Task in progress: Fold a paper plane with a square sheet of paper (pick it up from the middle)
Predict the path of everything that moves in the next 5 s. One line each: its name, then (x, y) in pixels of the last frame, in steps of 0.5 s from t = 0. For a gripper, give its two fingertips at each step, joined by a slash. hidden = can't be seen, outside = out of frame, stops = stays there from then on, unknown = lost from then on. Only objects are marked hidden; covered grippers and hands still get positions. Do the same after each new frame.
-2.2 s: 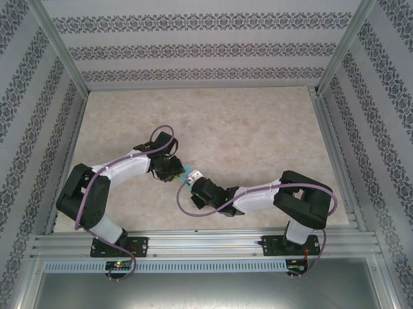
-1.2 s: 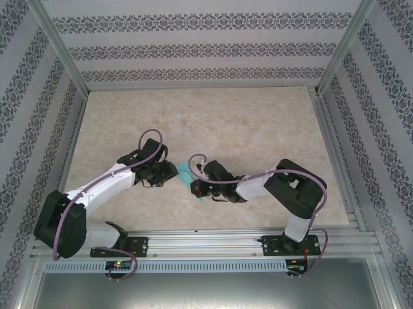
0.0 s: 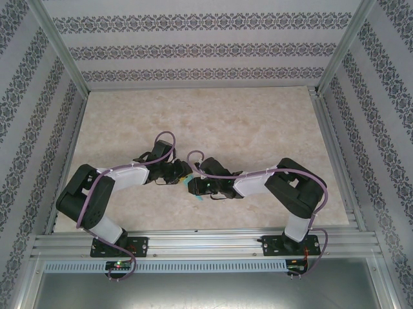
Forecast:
folded light blue paper: (190, 179) (190, 179) (191, 179) (187, 180) (184, 181) stops
robot's left gripper: (187, 176)/(192, 173) (186, 176)/(191, 172) (186, 176)/(191, 172) (185, 175)/(190, 171) (164, 179)/(178, 167) (166, 186)/(175, 179) (171, 183)/(172, 183) (172, 182)/(172, 182) (171, 182)/(173, 180) (164, 178)/(173, 172) (167, 180)/(181, 171)
robot's right gripper: (190, 188)/(193, 187) (190, 187)/(195, 187) (190, 185)/(197, 185) (193, 186)/(194, 186) (189, 194)/(190, 194) (188, 193)/(188, 192) (185, 196)/(188, 192) (183, 195)/(186, 192) (185, 194)/(185, 194) (187, 191)/(187, 191) (184, 188)/(184, 188)

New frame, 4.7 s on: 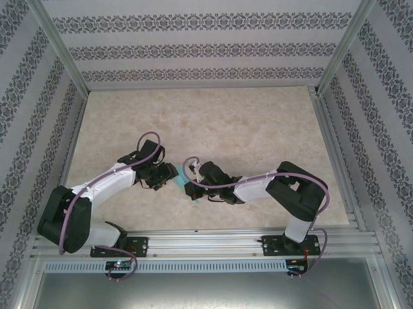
robot's left gripper: (166, 183)/(176, 176) (170, 181)/(180, 173) (175, 178)/(175, 178) (175, 179)/(176, 179) (176, 180)/(176, 180) (176, 180)/(177, 180) (176, 180)/(177, 180) (168, 176)/(177, 170) (160, 175)/(173, 167) (165, 179)/(177, 171) (171, 181)/(179, 174)

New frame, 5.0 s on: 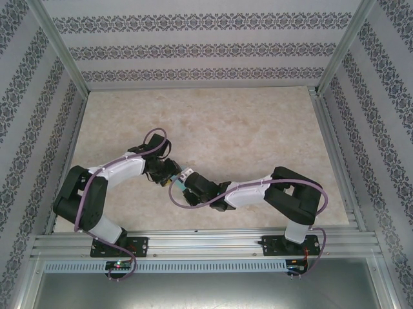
robot's left gripper: (172, 181)/(179, 174) (175, 178)/(175, 178) (175, 178)/(175, 178) (175, 179)/(175, 178) (169, 179)/(175, 175) (162, 182)/(170, 177) (170, 181)/(175, 178) (177, 177)/(181, 173) stops

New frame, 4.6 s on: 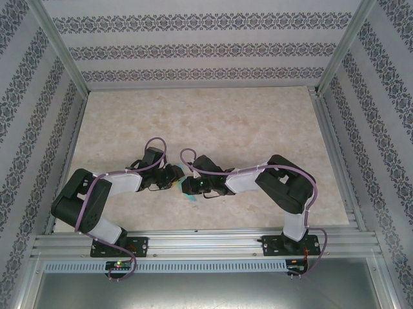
robot's right gripper: (183, 189)/(184, 189) (187, 190)/(190, 190) (187, 194)/(187, 194) (187, 195)/(189, 195) (185, 199)/(186, 199) (184, 202)/(192, 201) (181, 202)/(189, 198) (181, 203)/(189, 199) (187, 203)/(190, 200) (189, 203)/(195, 199) (182, 193)/(187, 194)

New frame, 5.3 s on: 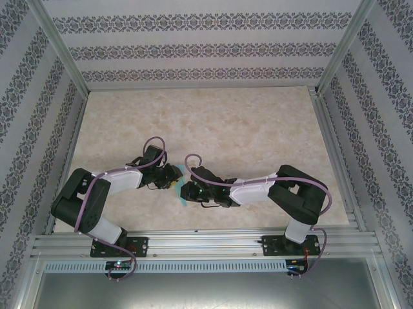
robot's right gripper: (182, 193)/(185, 194) (184, 197)/(185, 197) (186, 194)/(188, 195) (178, 195)/(178, 195) (176, 200)/(177, 200) (171, 201)/(179, 200) (175, 202)/(184, 200) (178, 205)/(186, 203) (185, 202)/(187, 201) (188, 202)/(190, 200) (188, 193)/(191, 193)

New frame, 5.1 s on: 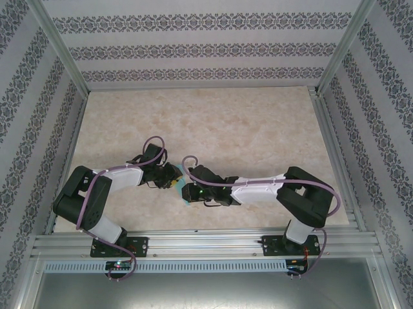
folded light blue paper: (181, 183) (180, 183) (180, 183) (180, 183) (178, 181) (176, 179) (175, 178) (173, 177) stops
robot's left gripper: (177, 181)/(181, 177) (177, 181)/(181, 177) (176, 181)/(181, 177) (176, 176)/(182, 171) (175, 178)/(181, 172) (165, 168)/(170, 162) (166, 168)/(170, 162) (166, 168)/(171, 163) (167, 169)/(171, 163) (158, 165)/(162, 159) (151, 157)/(155, 150)
robot's right gripper: (184, 193)/(187, 193) (178, 198)/(180, 198) (180, 200)/(180, 200) (182, 201)/(182, 201) (182, 200)/(182, 200) (183, 200)/(183, 200) (170, 176)/(170, 176) (172, 179)/(172, 179) (176, 182)/(176, 182) stops

